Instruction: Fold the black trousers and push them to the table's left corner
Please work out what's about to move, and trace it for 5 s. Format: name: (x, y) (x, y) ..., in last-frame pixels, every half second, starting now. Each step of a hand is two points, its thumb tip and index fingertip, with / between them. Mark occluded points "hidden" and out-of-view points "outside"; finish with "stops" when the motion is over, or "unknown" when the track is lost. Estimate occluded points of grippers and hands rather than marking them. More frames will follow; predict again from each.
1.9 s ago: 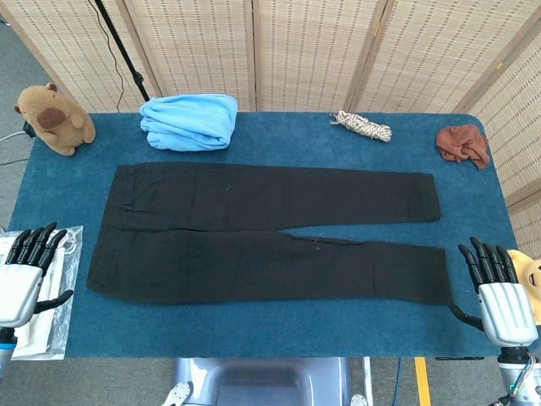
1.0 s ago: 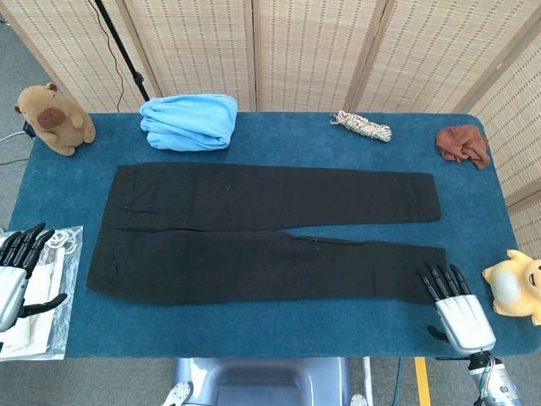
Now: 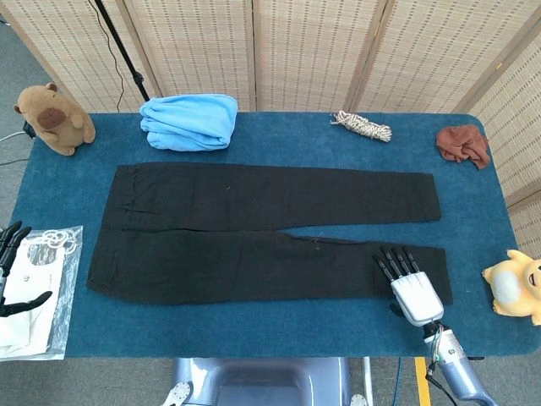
left robot hand: (52, 293)/(31, 228) (53, 293)/(33, 228) (52, 293)/(32, 228) (55, 295)/(38, 231) (60, 296)/(55, 237) (82, 300)/(95, 257) (92, 302)/(108, 265) (99, 296)/(109, 265) (103, 292)/(110, 269) (105, 284)/(111, 267) (107, 263)/(110, 249)
right robot hand: (391, 305)/(374, 255) (388, 299)/(374, 251) (386, 293)/(373, 254) (385, 289)/(375, 262) (383, 286)/(376, 269) (381, 284)/(374, 270) (381, 284)/(374, 270) (382, 283)/(375, 270) (382, 283)/(375, 270) (381, 279)/(375, 265) (380, 262)/(375, 248)

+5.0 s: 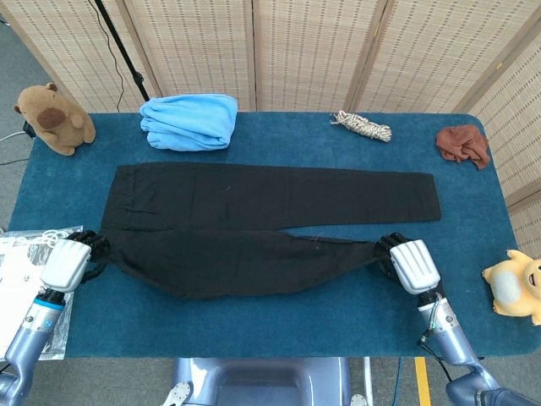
black trousers: (255, 228) (258, 211) (253, 202) stops
left robot hand: (107, 263)/(110, 249) (105, 222)/(110, 207) (106, 193)/(112, 179) (110, 185)/(116, 173) (114, 180)/(119, 169) (114, 177)/(118, 166) (116, 178)/(116, 158) (116, 195)/(111, 137) (101, 231)/(112, 173) (102, 239)/(107, 185) (107, 239)/(112, 187)
right robot hand: (380, 262)/(375, 248) (380, 222)/(375, 208) (385, 193)/(382, 179) (380, 183)/(377, 170) (380, 177)/(371, 151) (392, 178)/(381, 131) (411, 188)/(400, 132) (424, 211)/(416, 153) (445, 248)/(448, 190) (448, 254)/(460, 197) (431, 261)/(442, 207)

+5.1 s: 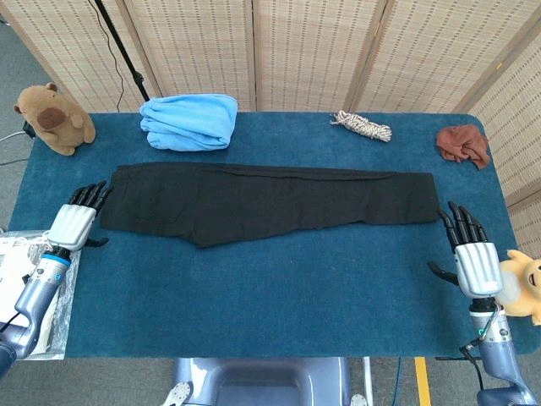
black trousers: (253, 201) (253, 201) (253, 201) (253, 201) (253, 201) (253, 201) (253, 201) (254, 199) (227, 203) (194, 208) (175, 213)
left robot hand: (108, 239)/(113, 187) (116, 235)/(123, 184) (122, 234)/(129, 184) (122, 231)/(130, 183) (121, 225)/(127, 184) (119, 223)/(123, 195) (117, 220)/(121, 201) (110, 211)/(114, 198) (63, 213)/(66, 198) outside outside
right robot hand: (428, 263)/(438, 209) (429, 262)/(440, 208) (433, 260)/(447, 206) (434, 261)/(450, 206) (435, 261)/(452, 206) (434, 261)/(452, 206) (434, 261)/(451, 206) stops

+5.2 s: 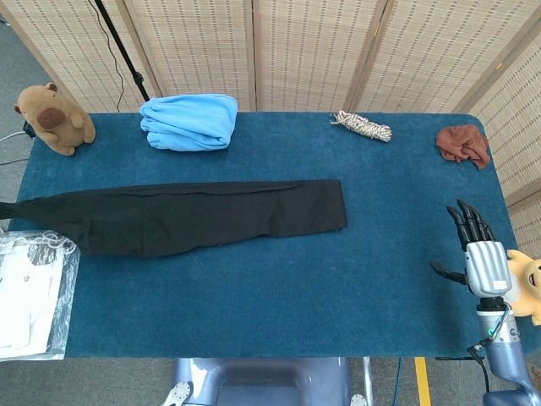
black trousers: (172, 215) (195, 212) (223, 211) (244, 210) (254, 209) (255, 212) stops
left robot hand: outside (59, 184)/(66, 167) (177, 173)/(186, 157) (268, 181)/(276, 170) (306, 189)/(314, 180) (308, 180)/(326, 157) (252, 179)/(279, 147) (190, 205)/(223, 172) (145, 241)/(183, 207) (165, 243)/(198, 216) (175, 240)/(202, 220)
right robot hand: (430, 262)/(447, 206) (433, 261)/(453, 205) (444, 257)/(468, 201) (455, 254)/(485, 198) (459, 254)/(489, 198) (453, 256)/(479, 200) (442, 259)/(463, 203) (436, 261)/(454, 204) (432, 261)/(449, 206) (437, 259)/(456, 204) (441, 258)/(462, 202)

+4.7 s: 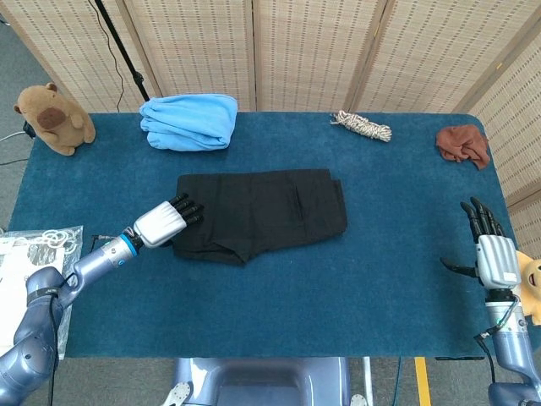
black trousers: (255, 215) (255, 215) (255, 215) (255, 215) (256, 214) (239, 217) (197, 220) (178, 222) (205, 216) (214, 216) (215, 216)
left robot hand: (172, 242)/(203, 218) (178, 239)/(202, 221) (181, 237)/(203, 219) (183, 234)/(201, 220) (186, 232)/(197, 220) (170, 236)/(179, 223) (122, 238)/(132, 224) (107, 230)/(118, 215) (183, 216)/(194, 201) (232, 225)/(243, 215) (243, 229)/(252, 220)
right robot hand: (440, 258)/(461, 203) (442, 258)/(462, 202) (442, 258)/(462, 202) (442, 258)/(462, 202) (441, 258)/(462, 202) (441, 258)/(462, 202) (433, 261)/(451, 205) (429, 263)/(445, 206) (435, 261)/(455, 204) (438, 260)/(458, 204) (440, 259)/(461, 203)

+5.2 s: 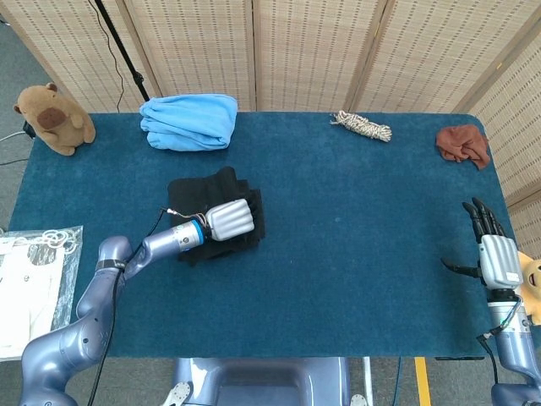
left robot hand: (247, 230)/(256, 222) (251, 226)/(281, 200) (220, 220)/(255, 187) (175, 230)/(209, 193) (182, 238)/(214, 205) (172, 239)/(203, 204) (159, 244)/(191, 207) (159, 249)/(193, 213) (173, 244)/(205, 212) (181, 242)/(213, 214) (183, 241)/(214, 215)
right robot hand: (441, 259)/(462, 203) (439, 259)/(461, 203) (438, 260)/(459, 204) (435, 262)/(454, 206) stops

